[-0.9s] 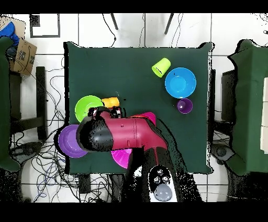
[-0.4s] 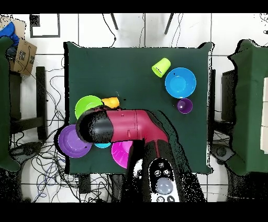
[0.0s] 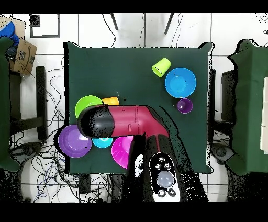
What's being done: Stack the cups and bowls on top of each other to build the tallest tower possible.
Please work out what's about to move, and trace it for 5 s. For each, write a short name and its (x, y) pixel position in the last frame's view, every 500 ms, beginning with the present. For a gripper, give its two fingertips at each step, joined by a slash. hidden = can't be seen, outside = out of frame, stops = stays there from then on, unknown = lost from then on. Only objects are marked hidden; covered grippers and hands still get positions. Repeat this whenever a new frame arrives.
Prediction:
gripper: (107, 110)/(116, 110) (107, 110)/(116, 111) (106, 111)/(116, 111) (106, 110)/(115, 110) (105, 109)/(114, 108) (102, 110)/(111, 108) (96, 108)/(105, 106) (95, 105)/(104, 103) (98, 103)/(107, 101) stops

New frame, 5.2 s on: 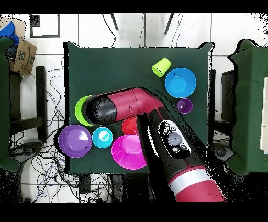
gripper: (98, 104)/(107, 102) (102, 107)/(111, 105) (108, 107)/(118, 107) (113, 103)/(123, 105) (104, 102)/(114, 104) (94, 99)/(104, 101) (94, 92)/(104, 94) (98, 84)/(107, 86) (103, 81)/(112, 84) (107, 83)/(116, 86) (108, 85)/(117, 88)

